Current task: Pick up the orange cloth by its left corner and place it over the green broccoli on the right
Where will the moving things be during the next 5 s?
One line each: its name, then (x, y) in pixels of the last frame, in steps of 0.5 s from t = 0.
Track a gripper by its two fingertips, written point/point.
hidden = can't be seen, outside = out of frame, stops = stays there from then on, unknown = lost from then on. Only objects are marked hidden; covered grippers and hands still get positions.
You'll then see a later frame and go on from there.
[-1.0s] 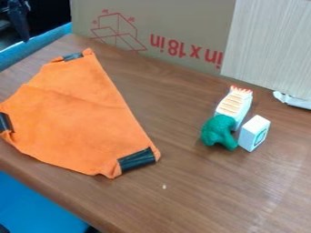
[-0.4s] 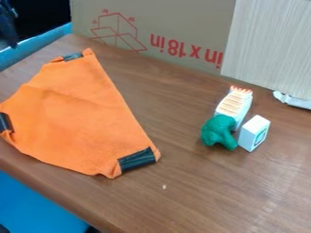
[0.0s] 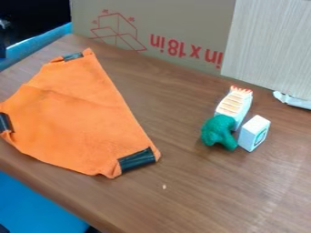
orange cloth with black tape: (76, 118) (76, 118) (76, 118) (76, 118) (77, 118) (79, 117) (82, 117) (88, 118) (97, 120) (107, 111) (117, 102)
black robot gripper: (3, 58)/(0, 73) (6, 88)/(0, 104) (11, 103)/(0, 121) (15, 117)/(1, 132) (17, 120)/(4, 127) (13, 111)/(4, 116) (10, 102)/(4, 106) (26, 84)/(21, 87) (53, 59)/(48, 63) (98, 45)/(97, 46) (142, 30)/(147, 29)

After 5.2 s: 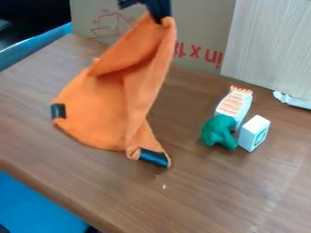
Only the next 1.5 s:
orange cloth with black tape: (121, 98) (149, 96) (161, 105) (163, 113)
black robot gripper: (160, 24)/(167, 22) (197, 22)/(204, 20) (203, 34)/(216, 28) (201, 47)/(229, 34)

